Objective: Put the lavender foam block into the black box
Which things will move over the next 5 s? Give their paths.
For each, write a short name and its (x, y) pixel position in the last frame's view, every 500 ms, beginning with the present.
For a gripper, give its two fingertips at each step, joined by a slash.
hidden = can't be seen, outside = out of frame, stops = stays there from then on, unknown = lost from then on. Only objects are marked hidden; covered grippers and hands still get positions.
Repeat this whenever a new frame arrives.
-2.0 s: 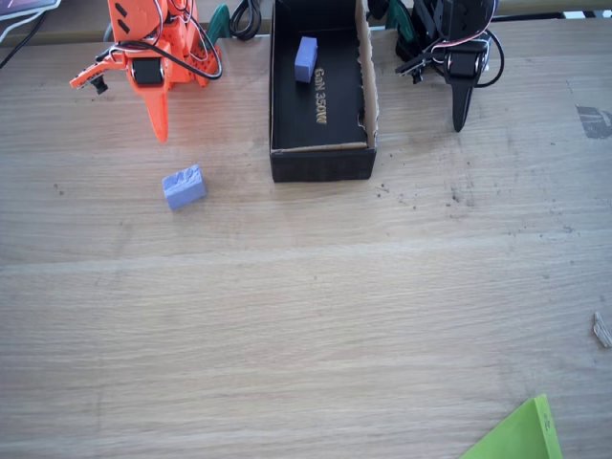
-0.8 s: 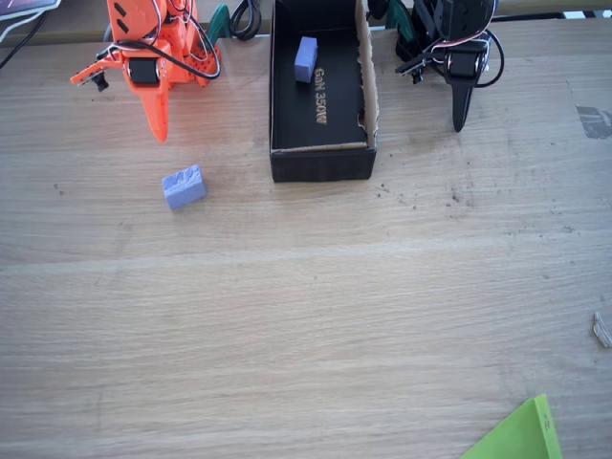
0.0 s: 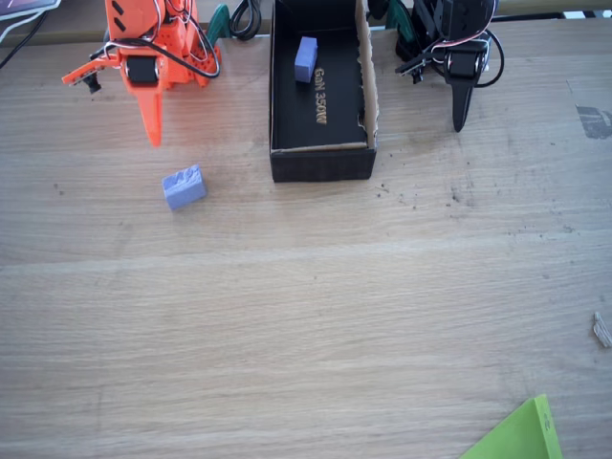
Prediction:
left gripper: (156, 145)/(157, 142) (153, 137)/(154, 133) (146, 143)/(146, 140) (153, 143)/(153, 139) (160, 143)/(160, 139) (166, 144)/(165, 140) (169, 147)/(168, 143) (170, 152)/(168, 147) (176, 174)/(164, 150) (183, 180)/(166, 152) (190, 185)/(168, 154)

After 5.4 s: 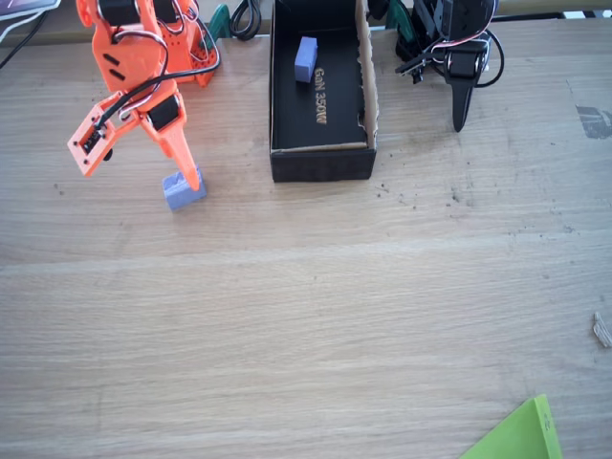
lavender foam block: (184, 186) (184, 186) (184, 186) (184, 186) (184, 186) (180, 185) (175, 177) (163, 143) (152, 115) (171, 100) (253, 66)
left gripper: (196, 189)/(169, 156) (201, 196)/(173, 161) (206, 200)/(176, 164) (210, 208)/(179, 170) (208, 213)/(176, 172) (196, 199)/(175, 173) (187, 182)/(173, 166) (176, 150)/(163, 133) (168, 124)/(155, 108) (188, 106)/(173, 93) (269, 60)/(249, 58)

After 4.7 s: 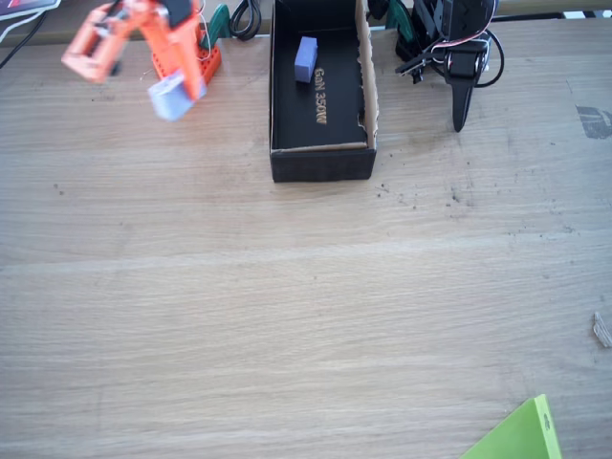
lavender foam block: (177, 95) (292, 52) (313, 61) (302, 91) (291, 109) stops
left gripper: (195, 99)/(179, 88) (306, 40)/(284, 43) (330, 39)/(300, 47) (342, 36)/(301, 50) (316, 47)/(288, 59) (244, 88)/(237, 91) (164, 141)/(164, 137) (152, 153)/(153, 148) (162, 147)/(163, 142) (166, 144)/(166, 140) (162, 144)/(162, 139)

